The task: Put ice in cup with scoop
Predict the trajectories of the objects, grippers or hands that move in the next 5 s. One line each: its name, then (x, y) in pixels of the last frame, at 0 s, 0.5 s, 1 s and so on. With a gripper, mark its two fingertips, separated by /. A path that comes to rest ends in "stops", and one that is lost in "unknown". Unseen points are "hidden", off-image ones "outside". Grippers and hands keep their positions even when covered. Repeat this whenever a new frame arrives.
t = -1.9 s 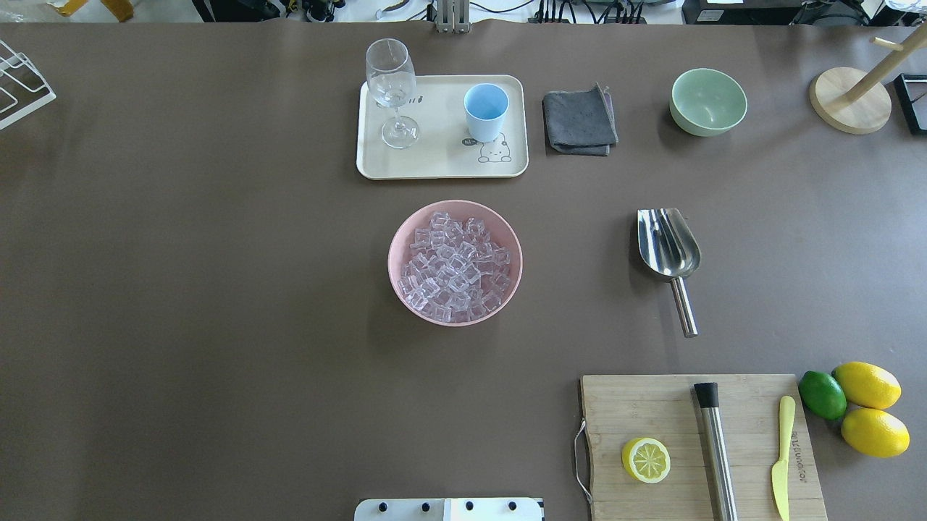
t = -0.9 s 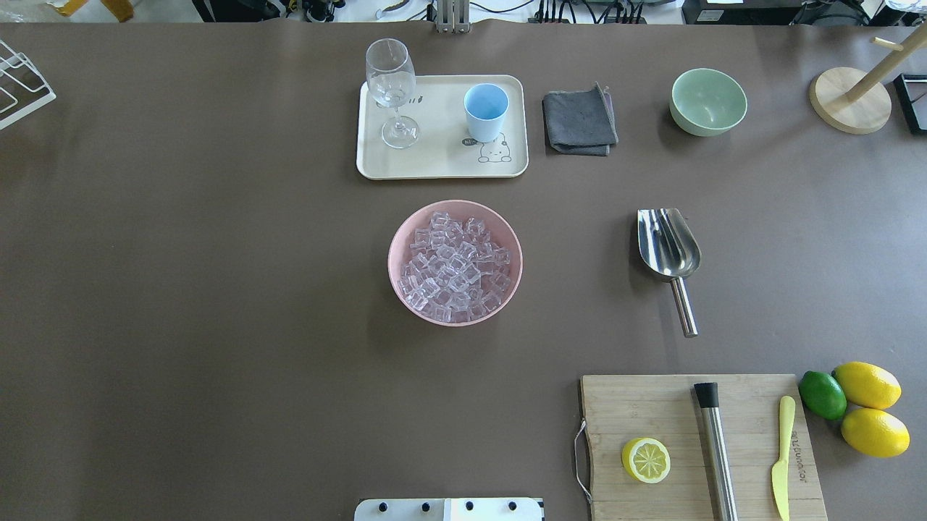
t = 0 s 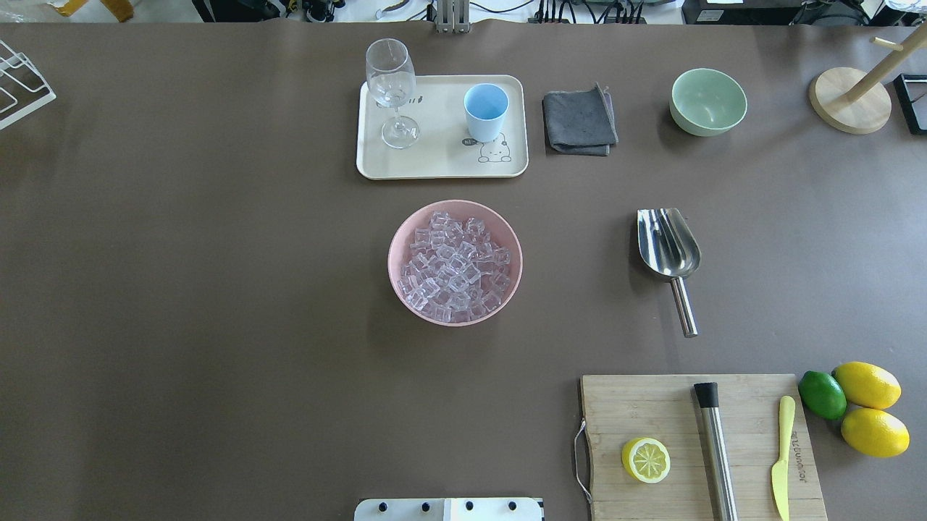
robot's left gripper: outside outside outside outside outside outside (20, 209)/(46, 237) (118, 209)/(134, 249) (208, 223)/(218, 271) (263, 219)/(269, 268) (300, 212)/(303, 262)
robot's right gripper: outside (831, 209)/(891, 218) (813, 212)/(875, 221) (769, 205)/(830, 215) (671, 258)/(730, 265) (643, 302)/(700, 302) (654, 307)/(709, 303) (662, 309)/(713, 307) (657, 319)/(701, 317) (661, 326)/(705, 323) (668, 325)/(699, 323)

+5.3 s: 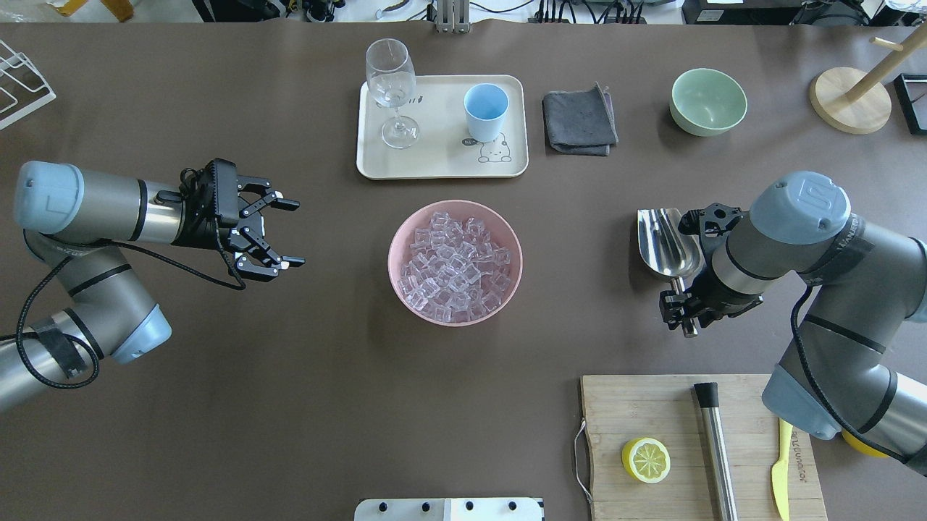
metal ice scoop: (671, 256) (673, 255) (676, 253) (690, 232) (710, 193) (668, 219) (622, 248) (580, 271) (558, 283) (556, 288) hidden
robot's left gripper: (318, 215)/(320, 266) (354, 240)/(353, 291) (366, 244)/(366, 294) (372, 246)/(371, 296) (373, 249)/(372, 300) (367, 260)/(367, 311) (370, 268)/(370, 320) (362, 262)/(363, 316) (358, 260)/(358, 315) stops
robot's right gripper: (672, 324)/(695, 323) (674, 320)/(695, 320) (677, 319)/(690, 319) (690, 303)/(704, 303) (736, 265)/(749, 260) (703, 293)/(714, 285) (661, 338)/(673, 328) (636, 341)/(648, 330) (631, 337)/(640, 324) (628, 312)/(634, 298) (616, 298)/(622, 284)

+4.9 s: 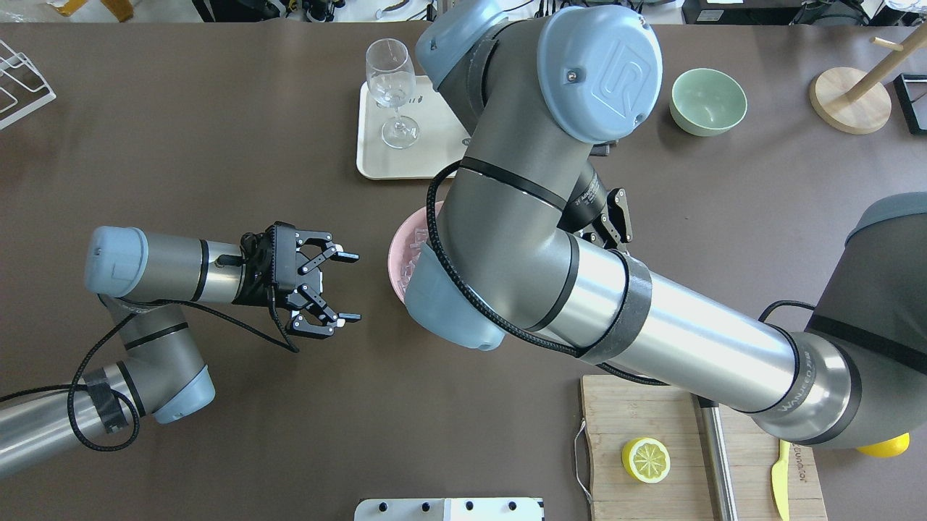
robot's left gripper: (353, 263)/(354, 316) (355, 260)/(358, 312) (355, 258)/(358, 310) (351, 257)/(354, 308) (349, 258)/(351, 309) (345, 245)/(349, 296) (342, 238)/(347, 289) (351, 239)/(356, 290) (366, 249)/(370, 300) stops
robot's right gripper: (620, 301)/(627, 287) (607, 292)/(615, 278) (594, 282)/(601, 268) (590, 279)/(597, 266) (585, 287)/(592, 274) (578, 302)/(585, 289) (566, 305)/(573, 292) (559, 305)/(566, 292) (554, 305)/(560, 292) (546, 302)/(553, 289) (540, 303)/(546, 291)

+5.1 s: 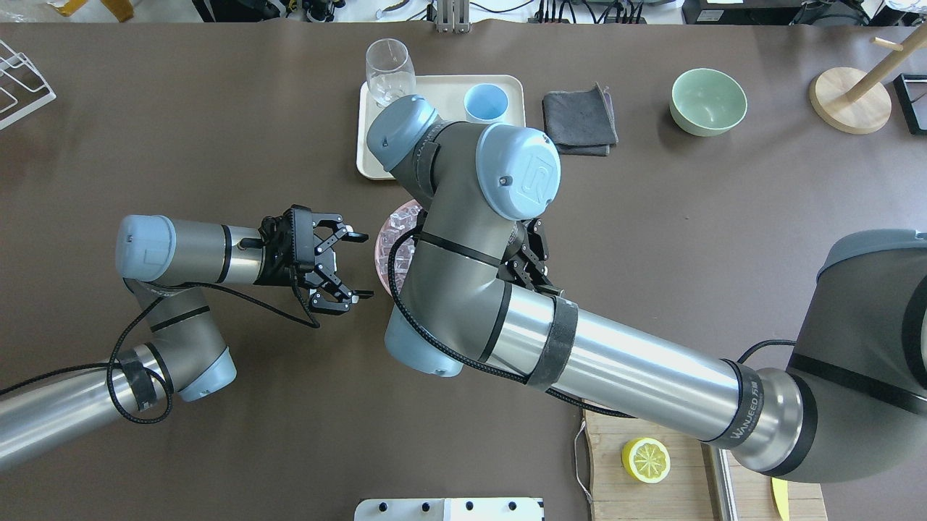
metal ice scoop: hidden hidden (469, 281) (478, 287) (485, 292) (486, 296) (484, 283) (480, 267) (480, 238) (482, 208) (487, 191)
pink bowl of ice: (442, 258) (442, 258) (441, 262) (445, 268) (449, 272) (450, 277) (448, 272) (444, 265) stops
small batch of clear ice cubes: hidden hidden (424, 271) (427, 275) (430, 280) (430, 286) (439, 273) (449, 258) (462, 234) (468, 207) (473, 189)
robot's left gripper: (363, 243)/(366, 294) (358, 241)/(361, 292) (352, 237)/(354, 287) (348, 239)/(350, 289) (350, 238)/(352, 288) (349, 235)/(352, 286) (349, 234)/(351, 284) (348, 229)/(351, 279) (345, 219)/(349, 269) (341, 212)/(346, 263) (294, 219)/(302, 270)
robot's right gripper: (540, 304)/(546, 291) (543, 305)/(548, 293) (538, 306)/(542, 293) (546, 310)/(550, 298) (554, 322)/(557, 310) (548, 337)/(551, 324) (549, 330)/(551, 318) (552, 315)/(554, 303) (556, 287)/(559, 275) (554, 259)/(558, 247) (557, 245)/(563, 234)

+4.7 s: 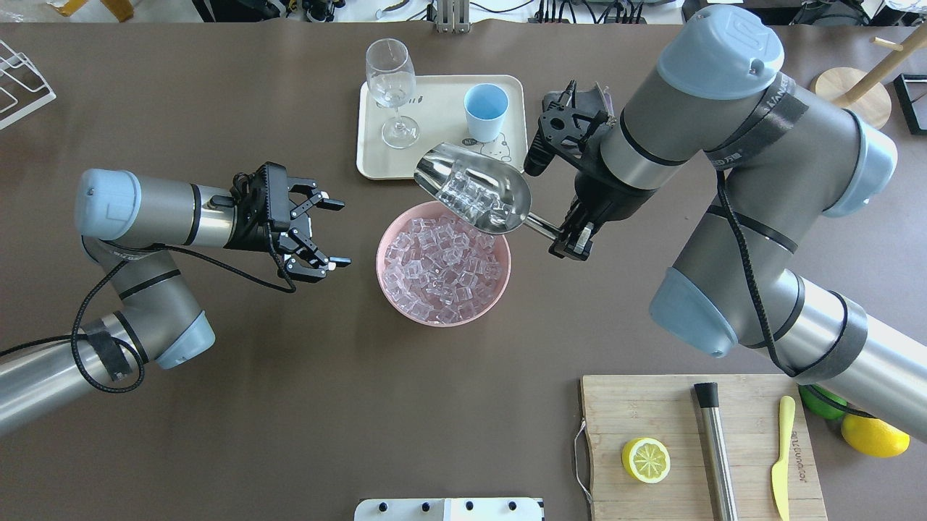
metal ice scoop: (485, 195) (489, 187) (556, 157) (567, 148) (533, 155) (518, 152) (511, 146) (507, 140) (501, 128) (497, 122) (493, 116)
small batch of clear ice cubes: (471, 194) (475, 185) (544, 152) (556, 137) (520, 136) (506, 131) (500, 126) (495, 121) (491, 113) hidden hidden
robot's left gripper: (323, 212)/(328, 263) (264, 221)/(275, 271) (148, 220)/(165, 264) (47, 228)/(74, 260) outside outside outside outside outside outside outside
robot's right gripper: (554, 250)/(558, 238) (566, 238)/(574, 229) (595, 221)/(607, 217) (584, 222)/(597, 221) (540, 218)/(554, 219) (518, 213)/(533, 214) (509, 199)/(524, 202) (504, 194)/(519, 198) (495, 177)/(510, 181) (488, 161)/(503, 165) (486, 162)/(500, 167)

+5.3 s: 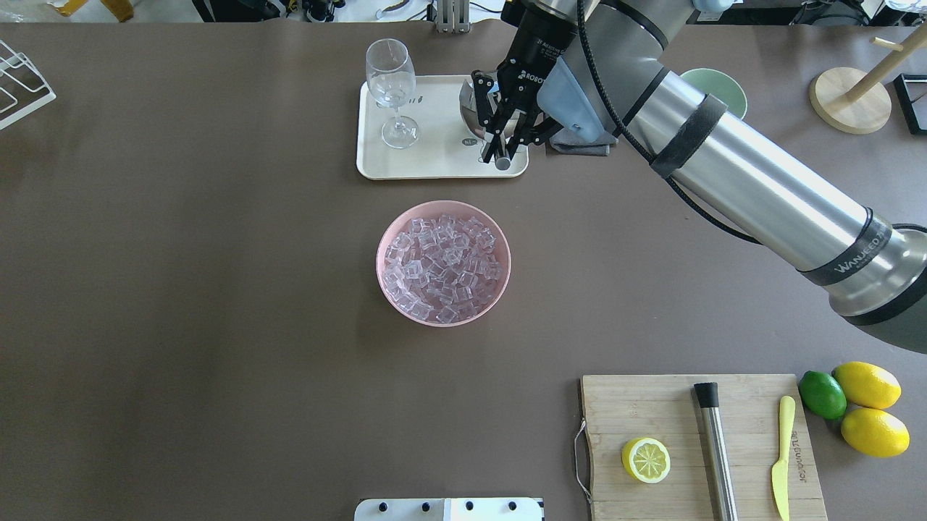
metal ice scoop: (491, 113) (493, 115) (538, 144) (624, 204) (670, 240) (675, 237) (680, 234) (679, 236) (673, 244) (667, 249) (656, 255)
robot's right gripper: (485, 162)/(499, 166) (485, 161)/(500, 166) (515, 184)/(530, 188) (629, 268)/(643, 268) (687, 315)/(700, 313) (694, 322)/(706, 321) (681, 304)/(692, 304) (680, 299)/(691, 300) (667, 309)/(679, 310) (660, 315)/(671, 316) (655, 319)/(668, 321)

